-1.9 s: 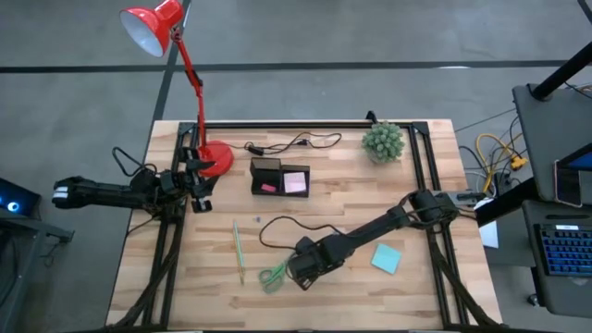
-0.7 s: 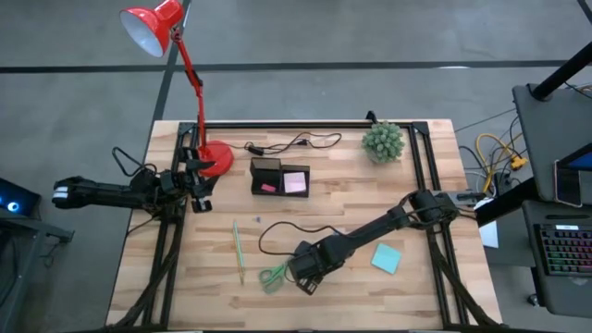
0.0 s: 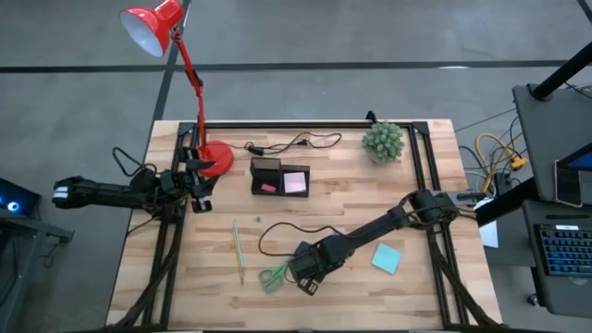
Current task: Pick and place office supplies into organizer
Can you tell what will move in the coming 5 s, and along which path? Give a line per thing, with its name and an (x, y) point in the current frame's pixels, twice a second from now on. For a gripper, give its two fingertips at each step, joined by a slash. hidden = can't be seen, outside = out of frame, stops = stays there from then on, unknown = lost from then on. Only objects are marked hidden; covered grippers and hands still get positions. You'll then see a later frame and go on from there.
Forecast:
robot's right gripper: (318, 279)/(320, 276) (317, 279)/(319, 276) (309, 270)/(310, 267) (286, 240)/(287, 236) (278, 205)/(278, 201) (266, 183)/(267, 179) (269, 187)/(269, 183) (267, 186)/(267, 183) (271, 186)/(272, 183) (264, 186)/(265, 182) (283, 220)/(284, 210)

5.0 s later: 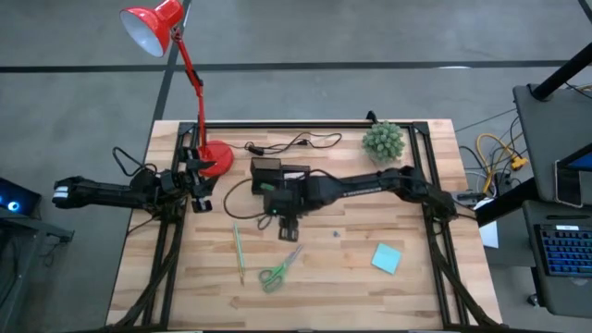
robot's right gripper: (283, 220)/(284, 210) (318, 236)/(319, 227) (327, 233)/(329, 222) (331, 235)/(333, 225) (332, 237)/(335, 227) (334, 236)/(336, 228) (335, 234)/(336, 231) (333, 233)/(333, 230) (308, 224)/(309, 221) (284, 197)/(284, 195) (275, 180)/(275, 177)

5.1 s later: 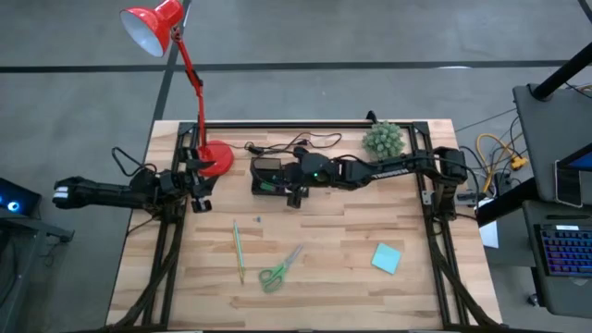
robot's right gripper: (274, 179)/(274, 176) (265, 185)/(266, 182) (269, 188)/(270, 185) (269, 188)/(270, 183) (257, 196)/(258, 189) (255, 230)/(254, 221) (258, 228)/(257, 216) (259, 226)/(258, 214) (259, 223)/(259, 218) (259, 221)/(259, 219) (257, 218)/(257, 216)

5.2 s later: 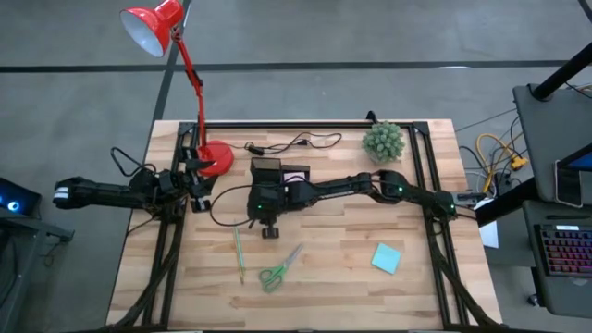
robot's left gripper: (214, 163)/(218, 174) (214, 163)/(218, 174) (214, 163)/(218, 174) (214, 163)/(218, 174) (214, 163)/(218, 174) (214, 163)/(218, 174) (218, 171)/(220, 182) (219, 190)/(218, 202) stops
robot's right gripper: (257, 217)/(256, 214) (258, 198)/(258, 196) (261, 188)/(261, 185) (265, 187)/(266, 182) (259, 193)/(260, 184) (262, 230)/(261, 223) (270, 257)/(270, 249) (285, 251)/(286, 247) (269, 313)/(267, 309) (255, 259)/(254, 257) (271, 233)/(271, 232)

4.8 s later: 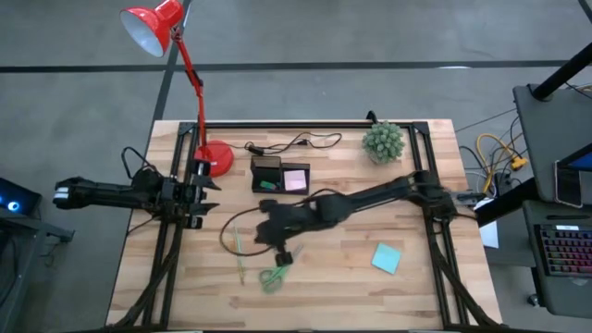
robot's left gripper: (220, 190)/(219, 202) (220, 191)/(218, 203) (224, 183)/(223, 194) (233, 178)/(233, 189) (261, 195)/(260, 205) (265, 236)/(263, 245) (271, 278)/(268, 289) (265, 282)/(263, 291) (265, 277)/(263, 284) stops
robot's right gripper: (255, 242)/(255, 242) (310, 223)/(310, 223) (343, 185)/(343, 185) (362, 172)/(362, 171) stops

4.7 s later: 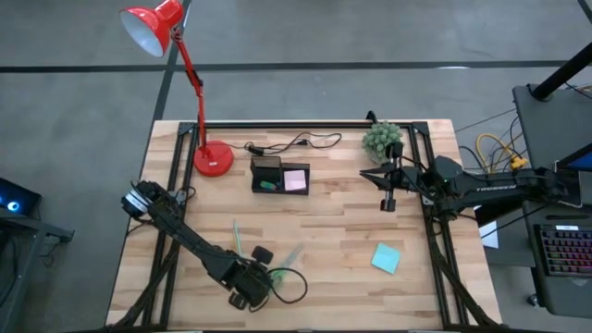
green-handled scissors: (280, 270) (282, 267) (283, 257) (283, 238) (275, 209) (269, 183) (270, 176) (268, 166) stops
robot's left gripper: (268, 280)/(264, 286) (268, 280)/(268, 280) (274, 276)/(274, 277) (273, 251)/(273, 251) (266, 211)/(266, 211) (266, 191)/(266, 191) (269, 181)/(269, 181) (266, 170)/(266, 170) (266, 168)/(267, 168) (269, 165)/(271, 165) (266, 155)/(268, 156)

